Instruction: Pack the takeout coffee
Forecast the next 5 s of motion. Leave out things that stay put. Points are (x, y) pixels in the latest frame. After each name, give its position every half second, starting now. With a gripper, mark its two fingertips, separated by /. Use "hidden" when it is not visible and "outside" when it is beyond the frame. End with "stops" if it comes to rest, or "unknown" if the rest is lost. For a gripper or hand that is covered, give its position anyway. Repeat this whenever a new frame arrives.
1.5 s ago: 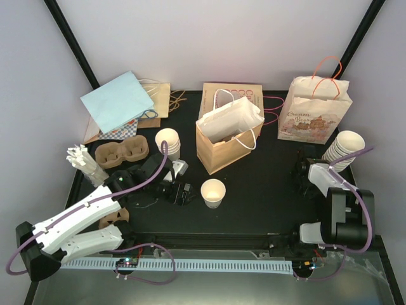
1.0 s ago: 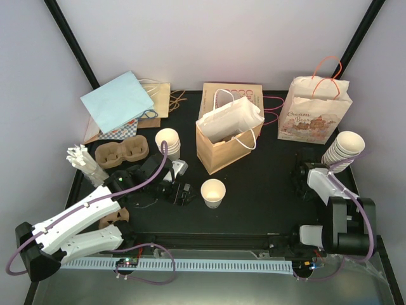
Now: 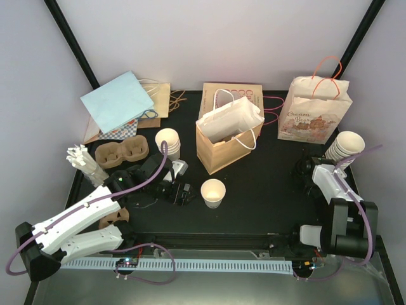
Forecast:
robot's right gripper: (321, 189)/(321, 189) (320, 184)/(320, 184) (319, 186)/(319, 186) (322, 188)/(322, 188) (319, 194)/(319, 194) (314, 193)/(314, 193) (311, 195)/(311, 195) (306, 194)/(306, 194) (306, 192)/(306, 192) (313, 193)/(313, 193) (309, 197)/(309, 197)

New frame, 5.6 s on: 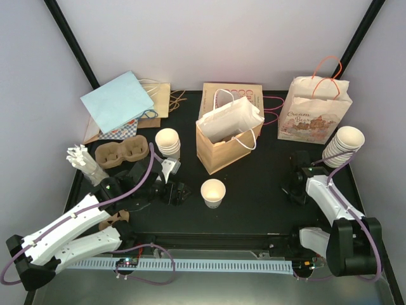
black plastic cup lid: (298, 192) (297, 192) (282, 195) (277, 196) (277, 196) (277, 196) (277, 196) (273, 192) (265, 185) (226, 166) (220, 161)
robot's left gripper: (175, 185)/(192, 192) (174, 185)/(191, 192) (173, 186)/(190, 192) (171, 185)/(189, 191) (170, 183)/(188, 190) (169, 183)/(187, 190) (169, 183)/(187, 190) (169, 183)/(187, 190) (168, 182)/(186, 189) (184, 174)/(197, 183) (183, 161)/(194, 182)
robot's right gripper: (290, 193)/(290, 193) (296, 190)/(296, 190) (272, 193)/(272, 193) (251, 167)/(252, 168) (252, 190)/(262, 190) (258, 191)/(267, 191) (262, 194)/(269, 194) (264, 193)/(264, 193) (250, 182)/(250, 182) (220, 164)/(221, 164) (219, 157)/(219, 157)

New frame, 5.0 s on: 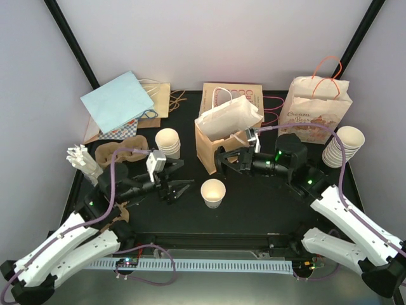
black plastic cup lid: (220, 161) (217, 163) (215, 162) (213, 161) (213, 162) (213, 162) (213, 162) (204, 169) (192, 178) (193, 183) (194, 188)
robot's left gripper: (184, 162)/(194, 181) (191, 155)/(201, 185) (200, 152)/(208, 183) (206, 152)/(213, 183) (207, 149)/(216, 179) (210, 151)/(217, 176) (210, 152)/(216, 175) (202, 157)/(208, 181) (187, 171)/(196, 189) (184, 177)/(195, 192) (186, 182)/(197, 195)
robot's right gripper: (219, 157)/(219, 157) (217, 160)/(218, 160) (215, 158)/(216, 159) (214, 157)/(214, 158) (213, 158)/(214, 159) (213, 158)/(213, 159) (213, 157)/(213, 159) (215, 158)/(216, 162) (221, 163)/(225, 165) (228, 176)/(234, 177) (232, 179)/(239, 179)

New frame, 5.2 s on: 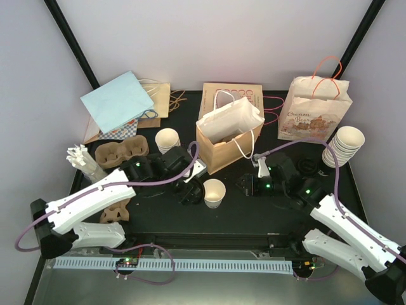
black plastic cup lid: (194, 191) (203, 190) (207, 190) (206, 189) (204, 190) (202, 190) (203, 190) (207, 190) (211, 190) stops
brown paper bag with white handles: (228, 134) (228, 134) (228, 134) (228, 133) (223, 129) (218, 125) (219, 128) (222, 133) (223, 134) stops
robot's left gripper: (187, 184)/(200, 197) (197, 186)/(209, 200) (200, 182)/(212, 197) (196, 181)/(209, 196) (194, 181)/(207, 196) (192, 182)/(206, 197) (193, 182)/(207, 197) (196, 182)/(209, 197) (206, 182)/(218, 198) stops
robot's right gripper: (234, 184)/(241, 184) (235, 185)/(242, 185) (238, 186)/(245, 186) (221, 163)/(229, 163) (216, 154)/(223, 155) (209, 143)/(216, 144) (218, 142)/(225, 142) (231, 156)/(239, 155) (240, 169)/(248, 168) (243, 177)/(252, 176) (243, 177)/(251, 177)

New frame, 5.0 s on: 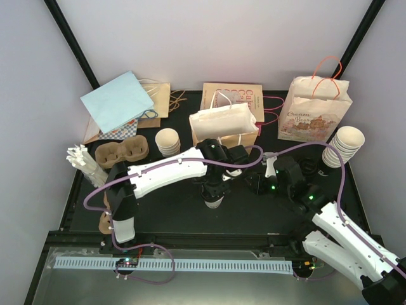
robot's left gripper: (206, 180)/(217, 196) (208, 179)/(218, 196) (207, 177)/(220, 198) (206, 168)/(223, 189) (169, 176)/(189, 189) (176, 189)/(187, 191) (194, 191)/(196, 191) (196, 192)/(197, 192) (196, 190)/(197, 190) (198, 192)/(199, 192) (199, 192)/(201, 192)
robot's right gripper: (243, 178)/(251, 177) (243, 179)/(252, 178) (243, 181)/(251, 180) (243, 182)/(251, 181) (244, 177)/(253, 176) (232, 177)/(246, 173) (219, 188)/(232, 184) (220, 189)/(233, 188) (218, 188)/(231, 187) (216, 187)/(227, 187) (216, 188)/(227, 188)

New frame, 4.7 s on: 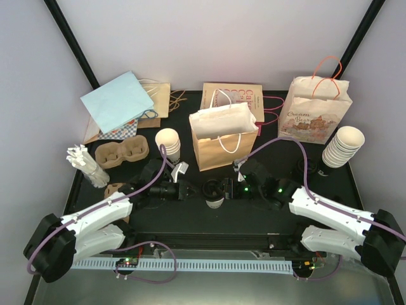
robot's left gripper: (199, 192)/(200, 192) (199, 193)/(201, 192) (200, 194)/(202, 193) (200, 194)/(202, 193) (199, 193)/(201, 193) (194, 189)/(197, 189) (190, 188)/(194, 189) stops
robot's right gripper: (216, 188)/(227, 188) (216, 188)/(227, 188) (216, 189)/(226, 189) (217, 189)/(228, 189) (220, 185)/(232, 184) (212, 187)/(226, 181) (202, 194)/(222, 181) (205, 195)/(225, 184) stops

